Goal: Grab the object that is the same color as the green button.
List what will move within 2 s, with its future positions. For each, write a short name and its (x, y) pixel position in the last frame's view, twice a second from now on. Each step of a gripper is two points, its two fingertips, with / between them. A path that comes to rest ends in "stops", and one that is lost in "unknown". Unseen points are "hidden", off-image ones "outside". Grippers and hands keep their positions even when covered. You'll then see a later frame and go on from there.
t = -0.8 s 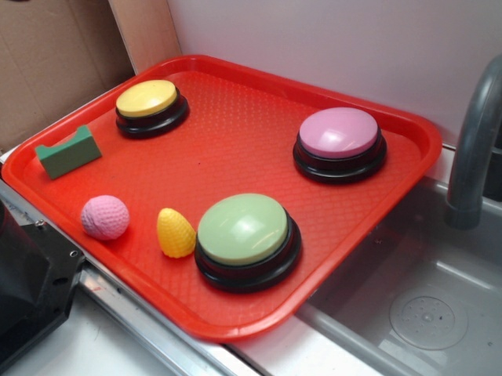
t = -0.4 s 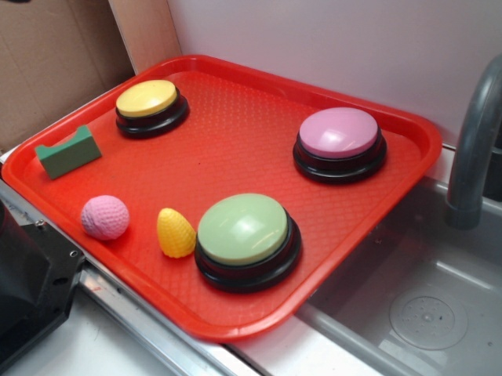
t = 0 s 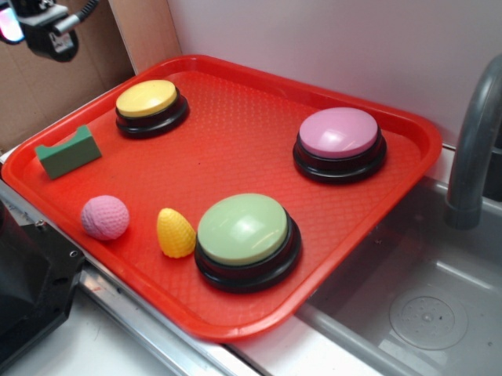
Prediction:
green arch block: (69, 153) (69, 153) (70, 148) (72, 137) (74, 125)
robot's right gripper: (30, 42)/(69, 55) (43, 92)/(77, 107) (53, 135)/(83, 154) (87, 156)/(109, 176) (90, 130)/(105, 140)

